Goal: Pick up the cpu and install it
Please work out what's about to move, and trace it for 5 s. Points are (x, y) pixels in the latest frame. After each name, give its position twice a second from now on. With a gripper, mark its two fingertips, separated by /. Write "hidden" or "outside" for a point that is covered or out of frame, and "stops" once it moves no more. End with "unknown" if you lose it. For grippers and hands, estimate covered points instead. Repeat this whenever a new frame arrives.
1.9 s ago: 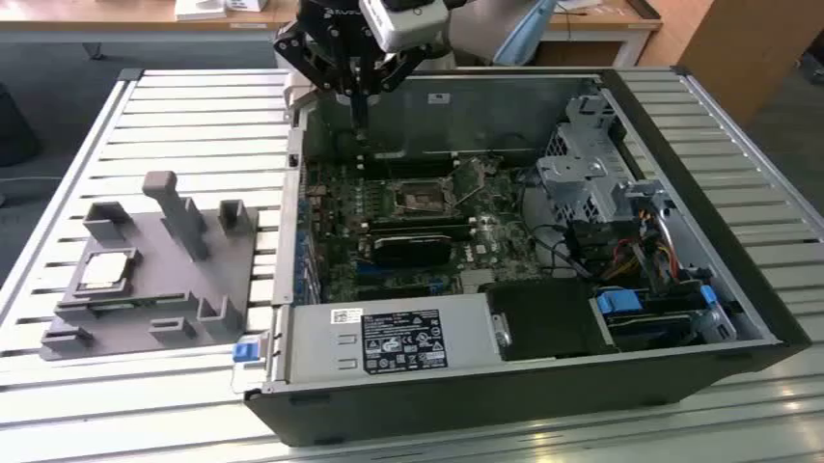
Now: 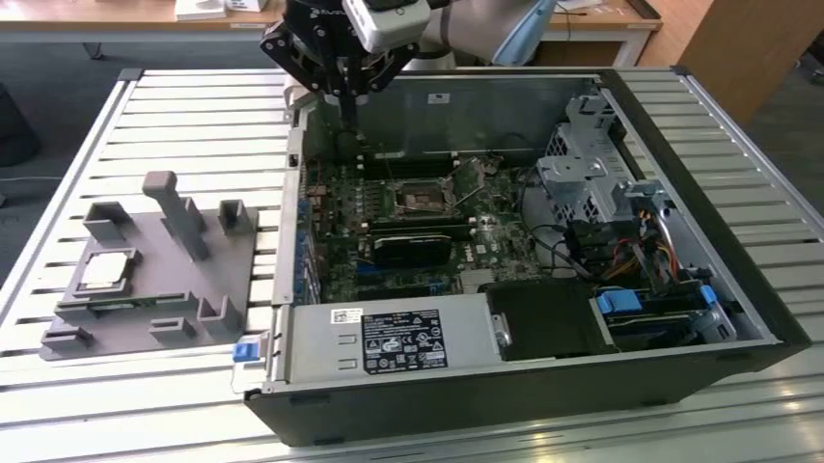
gripper: (351, 150)/(351, 150) (348, 150)/(348, 150) (345, 150)/(344, 150) (342, 150)/(341, 150) (339, 151)/(338, 151) (336, 151)/(336, 151) (334, 151)/(333, 151) (331, 151)/(331, 151) (329, 151)/(328, 151) stops

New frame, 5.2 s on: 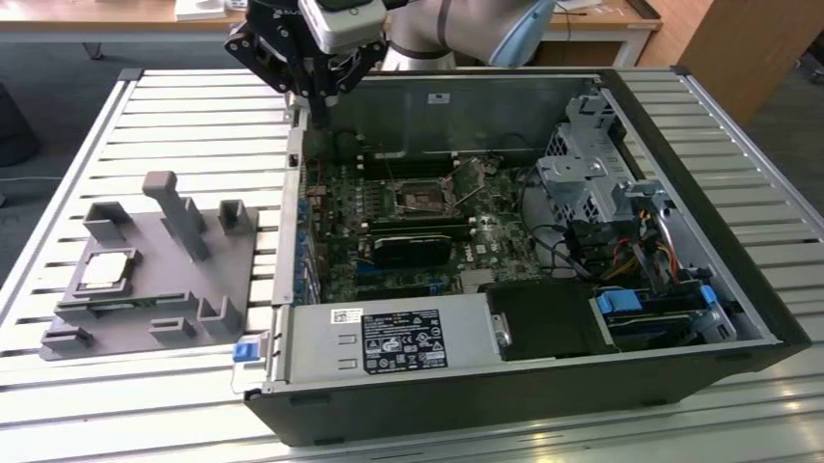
gripper: (324, 152)/(323, 152) (321, 152)/(321, 152) (318, 152)/(318, 152) (316, 152)/(315, 152) (314, 153)/(313, 153) (311, 153)/(311, 153) (309, 153)/(308, 153) (306, 153)/(306, 153) (304, 153)/(303, 154) stops

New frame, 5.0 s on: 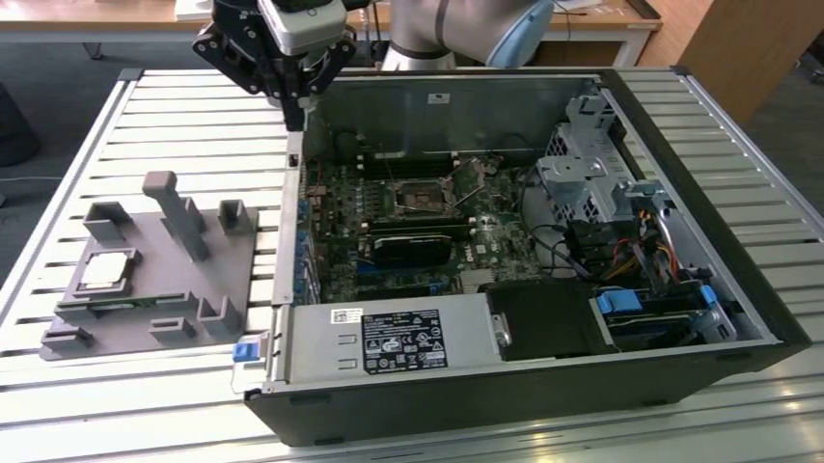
gripper: (299, 154)/(298, 154) (295, 154)/(295, 154) (292, 154)/(292, 155) (289, 155)/(289, 155) (287, 155)/(286, 155) (284, 155)/(283, 155) (281, 155)/(281, 155) (279, 156)/(278, 156) (276, 156)/(275, 156) stops

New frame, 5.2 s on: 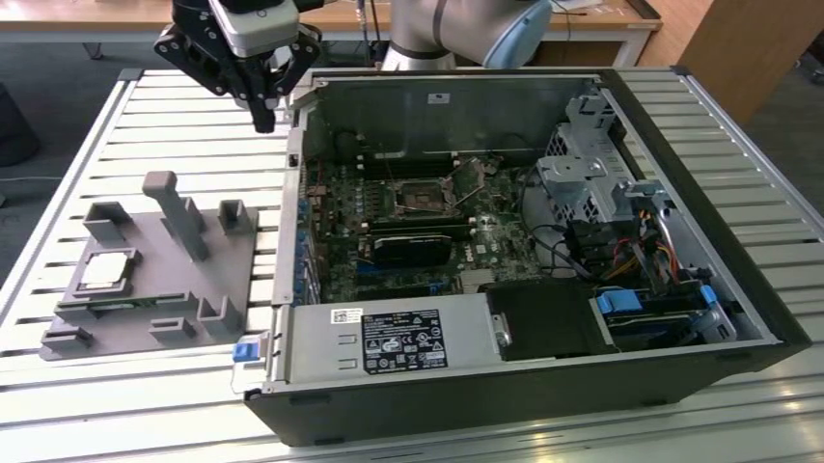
gripper: (269, 156)/(269, 157) (266, 157)/(265, 157) (262, 157)/(262, 157) (257, 158)/(257, 158) (252, 158)/(252, 158) (248, 158)/(247, 158) (243, 159)/(242, 159) (238, 159)/(237, 159) (233, 160)/(233, 160) (229, 160)/(228, 160) (225, 160)/(225, 161)

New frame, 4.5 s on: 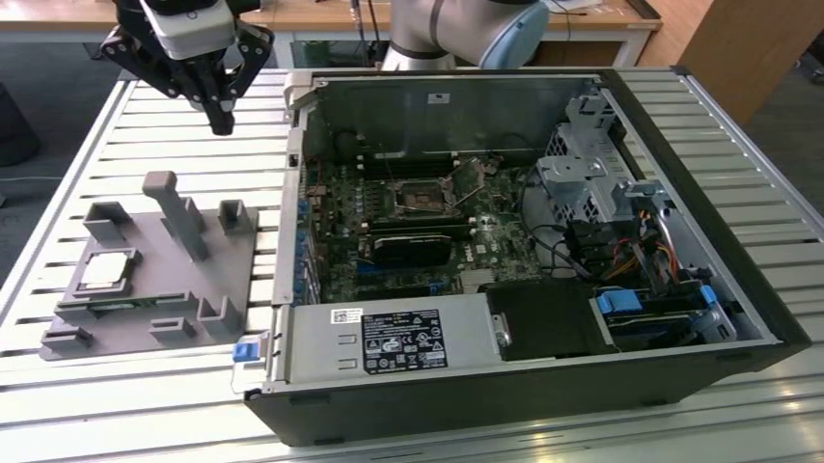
gripper: (229, 160)/(228, 160) (225, 160)/(225, 161) (220, 161)/(220, 161) (216, 161)/(216, 161) (212, 162)/(211, 162) (207, 162)/(207, 162) (203, 162)/(202, 163) (197, 163)/(197, 163) (193, 163)/(192, 163) (188, 164)/(188, 164) (183, 164)/(182, 164)

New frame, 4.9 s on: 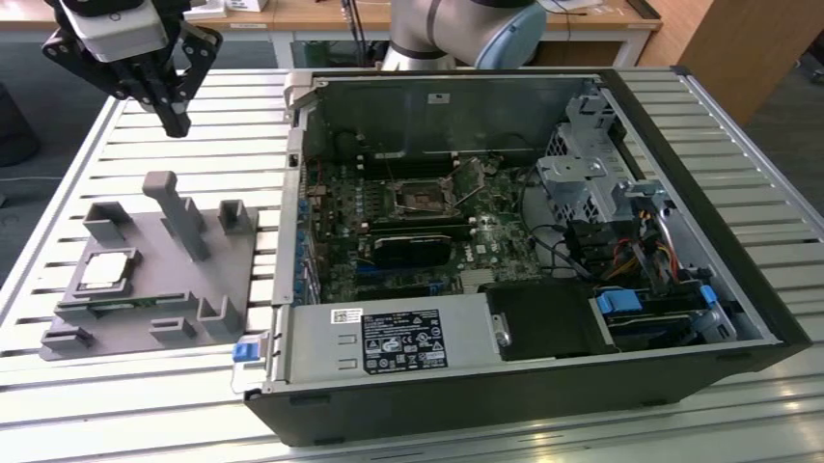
gripper: (184, 164)/(184, 164) (178, 165)/(177, 165) (172, 165)/(171, 165) (165, 166)/(164, 166) (159, 167)/(159, 167) (155, 167)/(154, 167) (150, 168)/(149, 168) (144, 168)/(144, 168) (136, 169)/(136, 169) (126, 170)/(125, 170) (117, 171)/(116, 171)

